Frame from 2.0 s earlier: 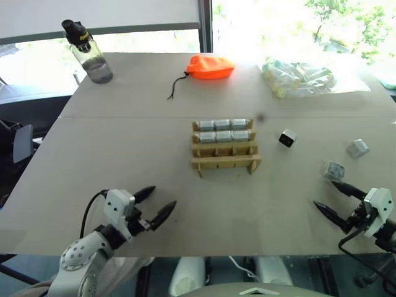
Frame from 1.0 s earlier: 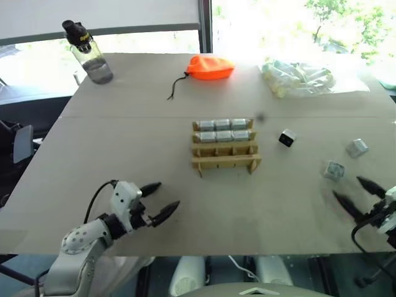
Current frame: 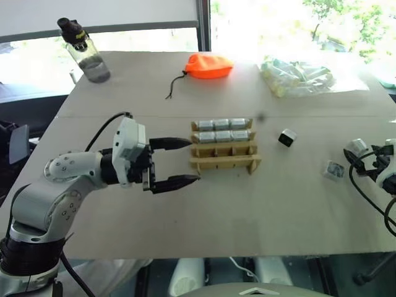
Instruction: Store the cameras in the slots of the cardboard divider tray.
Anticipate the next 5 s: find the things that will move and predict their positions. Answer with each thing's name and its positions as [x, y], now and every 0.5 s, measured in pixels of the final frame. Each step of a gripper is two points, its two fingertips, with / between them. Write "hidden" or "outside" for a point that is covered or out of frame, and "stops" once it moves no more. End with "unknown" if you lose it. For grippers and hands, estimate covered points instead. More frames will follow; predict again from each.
small silver cube camera: [357, 148] [357, 148] [357, 148] [317, 124] [245, 142] [201, 150] [203, 151] [206, 152] [210, 150] [205, 150] [204, 151]
left gripper: [192, 143]/[200, 178] [196, 135]/[203, 171] [198, 134]/[203, 174] [189, 132]/[197, 167] [159, 148]/[170, 181] [140, 156]/[154, 188] [143, 153]/[157, 185] [158, 154]/[168, 187] [200, 147]/[204, 181] [210, 143]/[210, 178] [210, 144]/[210, 179]
right gripper: [369, 146]/[343, 148] [368, 146]/[342, 150] [363, 145]/[351, 148] [322, 119]/[313, 127] [248, 134]/[244, 145] [202, 142]/[202, 155] [206, 140]/[205, 155] [219, 126]/[220, 156] [299, 152]/[283, 173] [343, 174]/[311, 175] [335, 164]/[312, 164]

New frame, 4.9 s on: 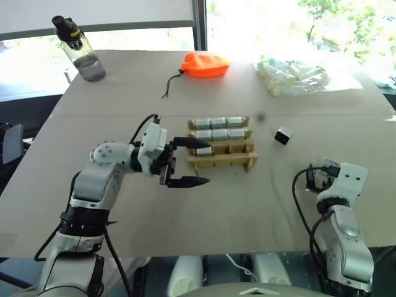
small silver cube camera with grey face: [330, 168] [328, 168] [290, 156] [251, 140] [222, 144] [221, 147] [219, 142] [220, 138] [223, 140] [226, 143] [227, 144]
left gripper: [212, 145]/[210, 180] [205, 140]/[209, 174] [205, 131]/[211, 161] [216, 129]/[223, 155] [217, 132]/[222, 154] [218, 139]/[221, 150] [216, 134]/[220, 145] [217, 130]/[222, 140] [221, 132]/[225, 143] [224, 134]/[228, 146] [225, 135]/[229, 147]
right gripper: [336, 164]/[310, 163] [332, 163]/[319, 167] [297, 152]/[283, 159] [250, 129]/[246, 148] [218, 136]/[218, 151] [223, 144]/[222, 161] [263, 163]/[255, 184] [299, 185]/[286, 209] [305, 183]/[292, 208] [310, 180]/[298, 207] [314, 179]/[301, 205]

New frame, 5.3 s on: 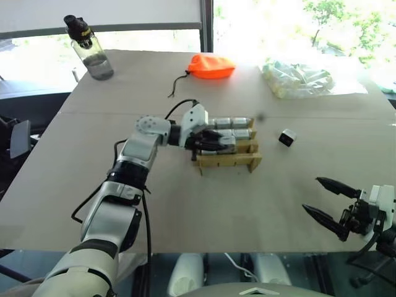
small silver cube camera with black face: [288, 137] [286, 137] [286, 137] [287, 137] [288, 137] [288, 137] [275, 132] [253, 137] [240, 147] stops
left gripper: [224, 135]/[228, 147] [221, 143]/[225, 154] [222, 132]/[227, 154] [206, 126]/[214, 152] [185, 122]/[199, 149] [176, 125]/[190, 153] [176, 128]/[189, 158] [177, 131]/[188, 162] [178, 135]/[187, 167] [178, 135]/[186, 167] [175, 144]/[184, 174]
right gripper: [316, 178]/[302, 204] [316, 177]/[301, 204] [316, 172]/[301, 199] [310, 154]/[295, 176] [303, 133]/[287, 149] [293, 131]/[282, 143] [278, 125]/[271, 134] [254, 129]/[249, 141] [241, 138]/[236, 152] [242, 138]/[241, 156] [252, 135]/[256, 162]

